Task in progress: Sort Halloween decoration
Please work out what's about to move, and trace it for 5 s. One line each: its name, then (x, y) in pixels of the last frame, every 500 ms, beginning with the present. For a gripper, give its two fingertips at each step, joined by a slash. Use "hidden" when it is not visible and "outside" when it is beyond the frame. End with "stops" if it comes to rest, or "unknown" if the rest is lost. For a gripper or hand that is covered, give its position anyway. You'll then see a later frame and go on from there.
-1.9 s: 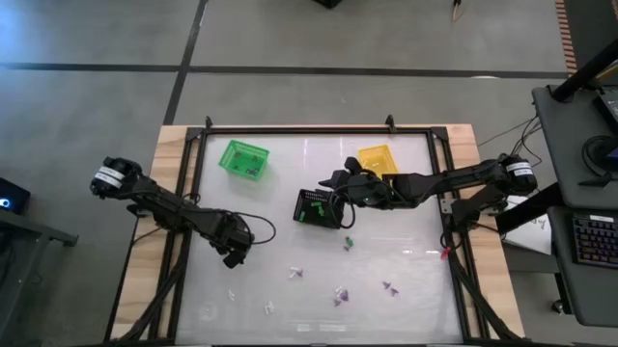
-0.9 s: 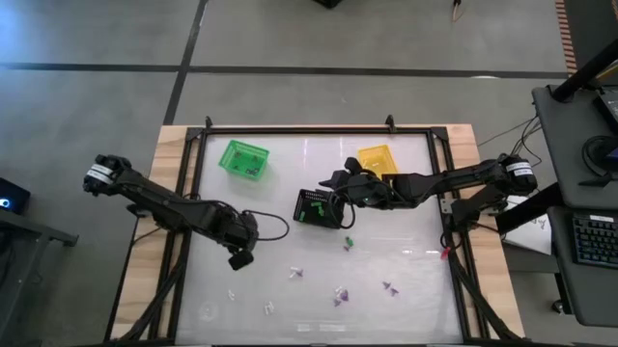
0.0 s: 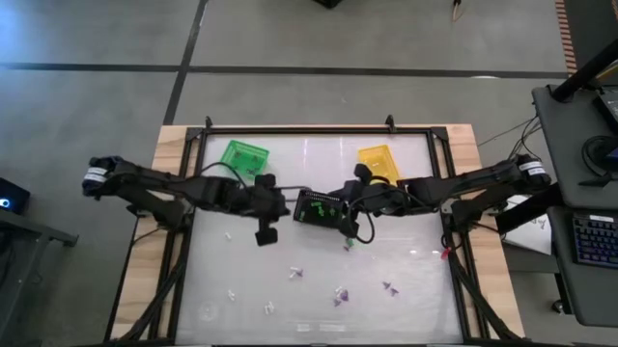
robot's left gripper: (289, 212)/(289, 212) (262, 162)/(262, 162) (242, 148)/(243, 149) (249, 152)/(252, 155) (275, 167)/(277, 172) (279, 177)/(280, 183) stops
robot's right gripper: (327, 200)/(329, 194) (329, 200)/(331, 194) (329, 200)/(331, 194) (332, 203)/(335, 198) (354, 231)/(357, 228) (374, 258)/(378, 255) (390, 281)/(394, 278) (397, 293)/(401, 288) (401, 301)/(403, 291) (397, 298)/(399, 290) (397, 294)/(397, 293)

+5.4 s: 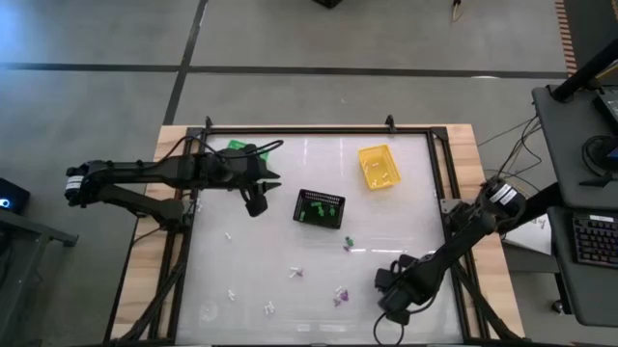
purple bat decoration: hidden hidden hidden (278, 173) (263, 163) (252, 159) stops
robot's left gripper: (279, 178)/(280, 183) (286, 177)/(287, 182) (282, 180)/(283, 186) (257, 165)/(259, 171) (244, 164)/(245, 169) (242, 164)/(244, 169) (242, 164)/(244, 169) (243, 165)/(244, 171) (251, 192)/(252, 197) (226, 233)/(226, 237) (226, 234)/(226, 237)
robot's right gripper: (398, 295)/(398, 295) (364, 280)/(364, 280) (307, 212)/(307, 212) (285, 175)/(285, 175) (265, 162)/(265, 161) (251, 158)/(251, 158) (253, 156)/(254, 155) (254, 162)/(257, 156) (276, 185)/(278, 180) (299, 200)/(301, 195) (304, 202)/(305, 196)

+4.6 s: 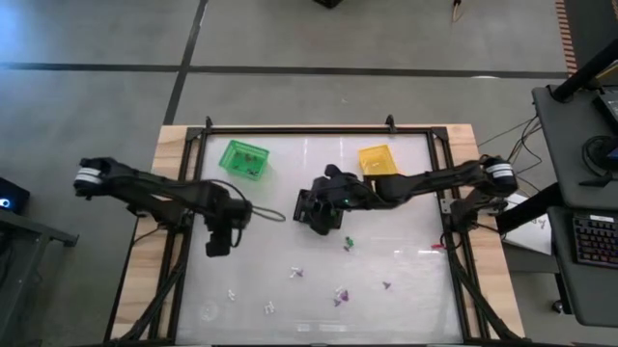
small white bone: hidden hidden hidden hidden hidden hidden (296, 228) (307, 226) (309, 223) stops
robot's left gripper: (225, 235)/(225, 240) (227, 233)/(226, 236) (229, 234)/(227, 240) (226, 236)/(225, 241) (231, 237)/(231, 237) (273, 232)/(273, 232) (297, 229)/(297, 229) (308, 223)/(308, 223) stops
robot's right gripper: (302, 201)/(303, 195) (304, 202)/(306, 196) (304, 202)/(306, 197) (304, 203)/(306, 198) (306, 209)/(307, 205) (311, 226)/(312, 221) (301, 229)/(302, 221) stops

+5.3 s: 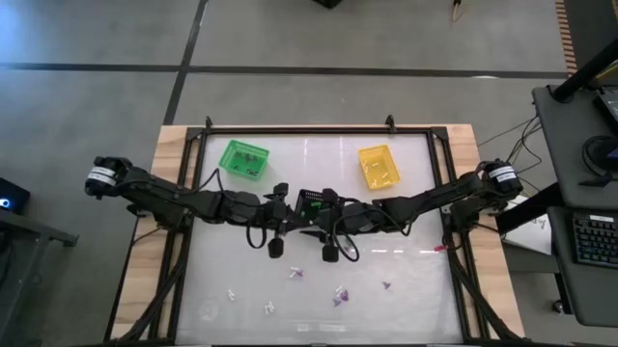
small white bone: (311, 225) (309, 226) hidden hidden hidden hidden hidden hidden (374, 162) stops
robot's left gripper: (311, 223)/(311, 223) (310, 223)/(310, 223) (309, 221)/(309, 228) (282, 199)/(284, 209) (283, 201)/(285, 211) (281, 205)/(283, 215) stops
robot's right gripper: (301, 231)/(301, 223) (302, 227)/(302, 226) (303, 227)/(303, 226) (342, 182)/(342, 182) (370, 160)/(374, 159) (359, 169)/(365, 166) (342, 214)/(346, 209) (351, 238)/(357, 234) (347, 242)/(352, 238) stops

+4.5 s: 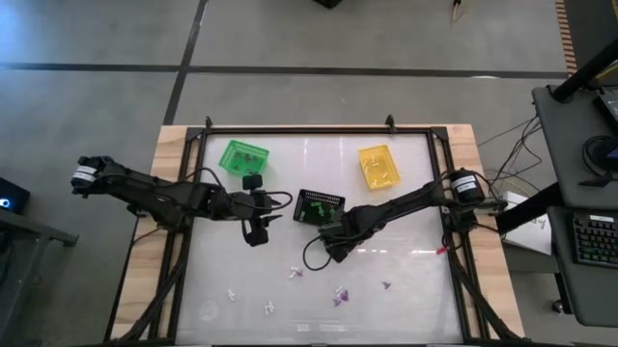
robot's left gripper: (280, 205)/(281, 214) (280, 205)/(281, 214) (280, 205)/(281, 214) (280, 206)/(281, 215) (275, 214)/(275, 223) (273, 226)/(273, 235) (270, 265)/(268, 274) (269, 295)/(267, 304) (271, 307)/(268, 317) (273, 304)/(271, 311) (275, 300)/(272, 307)
robot's right gripper: (347, 241)/(352, 236) (347, 237)/(348, 237) (350, 232)/(350, 232) (317, 211)/(317, 210) (305, 200)/(305, 200) (305, 205)/(308, 199) (312, 219)/(314, 210) (330, 254)/(330, 245) (335, 267)/(336, 258) stops

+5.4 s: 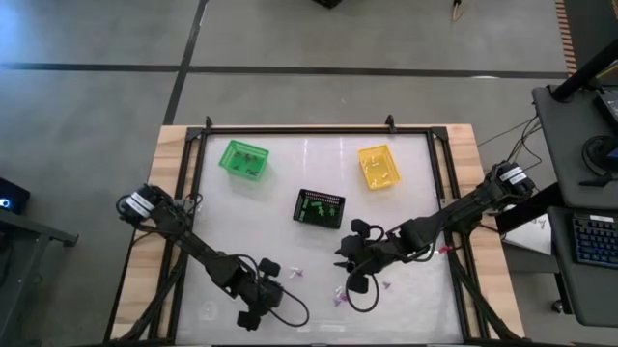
small white bone: hidden hidden hidden hidden (302, 280) (322, 277) (329, 267) (341, 234) (355, 186) (371, 173) (381, 167)
robot's left gripper: (274, 298)/(271, 305) (273, 296)/(271, 301) (272, 295)/(272, 295) (278, 284)/(278, 284) (301, 280)/(301, 280) (321, 281)/(321, 281) (327, 274)/(327, 274) (344, 234)/(344, 234) (353, 185)/(353, 185) (369, 172)/(369, 172) (379, 166)/(379, 166)
robot's right gripper: (335, 263)/(336, 254) (335, 263)/(336, 254) (335, 264)/(336, 254) (336, 265)/(336, 256) (329, 278)/(328, 267) (329, 281)/(327, 270) (328, 280)/(326, 269) (345, 251)/(345, 241) (365, 251)/(364, 240) (364, 242)/(365, 232) (367, 237)/(368, 226)

